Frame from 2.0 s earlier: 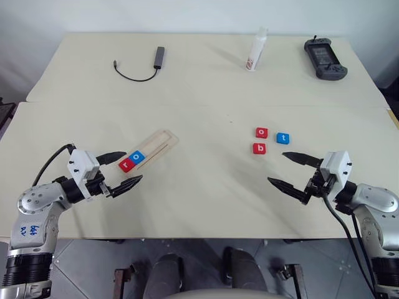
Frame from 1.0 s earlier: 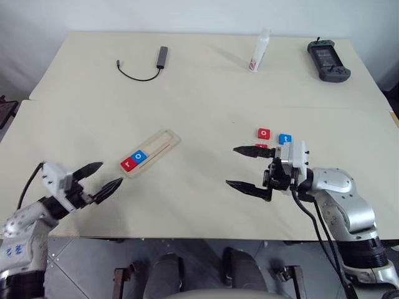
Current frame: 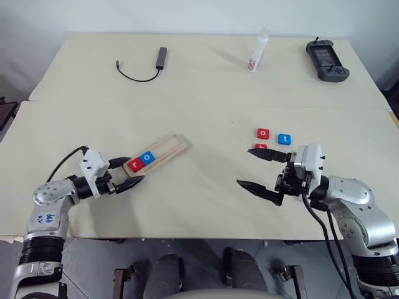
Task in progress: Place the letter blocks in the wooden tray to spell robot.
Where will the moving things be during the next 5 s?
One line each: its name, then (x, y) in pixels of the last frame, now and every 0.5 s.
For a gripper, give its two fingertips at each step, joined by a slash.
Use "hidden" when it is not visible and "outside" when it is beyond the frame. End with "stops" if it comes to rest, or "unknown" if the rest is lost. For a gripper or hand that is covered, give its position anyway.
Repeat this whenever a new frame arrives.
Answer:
wooden tray: (155, 156) (219, 181) (225, 181) (226, 182) (224, 181) stops
red letter r block: (136, 164) (192, 177) (199, 178) (201, 181) (198, 181) stops
blue letter o block: (147, 158) (208, 178) (215, 179) (216, 180) (213, 179) stops
red letter b block: (261, 149) (262, 149) (262, 149) (262, 150) (259, 149) (260, 148) (259, 148) (261, 145) (283, 166) (284, 181) (280, 179)
left gripper: (132, 158)/(145, 176) (196, 166)/(195, 191) (201, 169)/(200, 195) (171, 157)/(175, 185) (171, 163)/(175, 193) (173, 165)/(179, 195) (175, 166)/(181, 195) (178, 166)/(184, 196) (191, 169)/(195, 200) (193, 171)/(196, 202) (189, 171)/(192, 202)
right gripper: (247, 151)/(236, 181) (292, 171)/(276, 196) (313, 182)/(291, 204) (341, 177)/(311, 193) (308, 133)/(282, 148) (287, 134)/(264, 147) (269, 138)/(247, 152) (267, 143)/(256, 148) (289, 162)/(275, 168) (294, 170)/(275, 182) (290, 167)/(282, 192)

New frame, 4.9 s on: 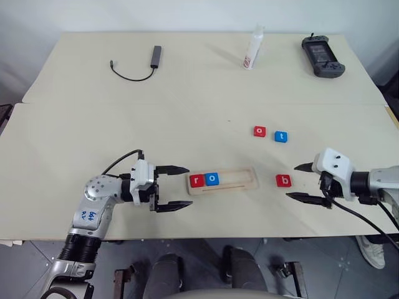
red letter b block: (283, 181) (268, 173) (241, 168) (227, 176) (226, 178) (224, 178) (226, 178) stops
left gripper: (190, 171)/(193, 202) (185, 170)/(189, 202) (179, 171)/(185, 202) (176, 173)/(185, 204) (176, 170)/(186, 201) (178, 169)/(186, 200) (178, 169)/(186, 200) (178, 168)/(186, 199) (175, 165)/(183, 195) (175, 160)/(183, 189) (177, 158)/(185, 187)
right gripper: (294, 168)/(286, 194) (274, 164)/(270, 183) (243, 161)/(243, 176) (228, 169)/(229, 183) (228, 160)/(230, 185) (246, 168)/(244, 176) (239, 178)/(239, 179) (240, 180)/(240, 182) (293, 167)/(283, 179) (328, 165)/(305, 180) (305, 131)/(281, 143)

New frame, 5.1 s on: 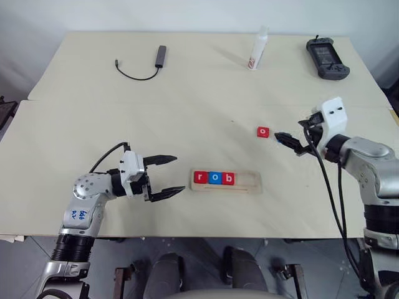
red letter o block: (263, 132) (260, 131) (259, 131) (254, 131) (291, 172) (288, 182) (286, 180) (277, 174) (257, 177) (242, 179) (240, 179)
left gripper: (177, 158)/(185, 187) (178, 159)/(186, 188) (178, 158)/(188, 188) (178, 159)/(188, 188) (193, 159)/(198, 189) (192, 159)/(197, 189) (186, 161)/(192, 192) (183, 161)/(192, 192) stops
right gripper: (298, 122)/(274, 134) (289, 127)/(266, 138) (267, 127)/(246, 134) (261, 130)/(249, 135) (297, 171)/(285, 176) (298, 171)/(279, 187) (289, 165)/(284, 187) (277, 165)/(276, 181) (260, 162)/(259, 183) (252, 166)/(250, 186) (247, 178)/(247, 179)

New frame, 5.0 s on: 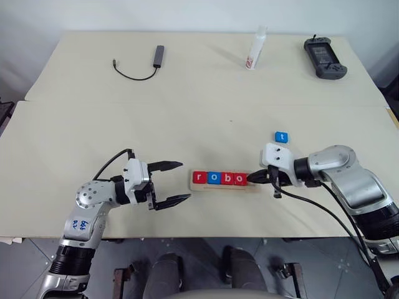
blue letter t block: (281, 137) (285, 138) (282, 138) (281, 137) (280, 136) (282, 144) (288, 175) (285, 180) (284, 179) (259, 173) (248, 178)
left gripper: (183, 164)/(191, 195) (182, 164)/(190, 196) (178, 164)/(186, 194) (180, 160)/(187, 190) (182, 161)/(190, 191) (187, 156)/(195, 188) (186, 157)/(194, 188) (181, 161)/(188, 192) (180, 167)/(186, 200) stops
right gripper: (247, 178)/(247, 179) (264, 170)/(262, 176) (322, 168)/(298, 183) (306, 136)/(281, 145) (288, 132)/(270, 138) (289, 143)/(277, 148) (296, 171)/(284, 181) (297, 172)/(285, 196) (286, 171)/(285, 187) (262, 166)/(262, 181) (250, 170)/(251, 184)

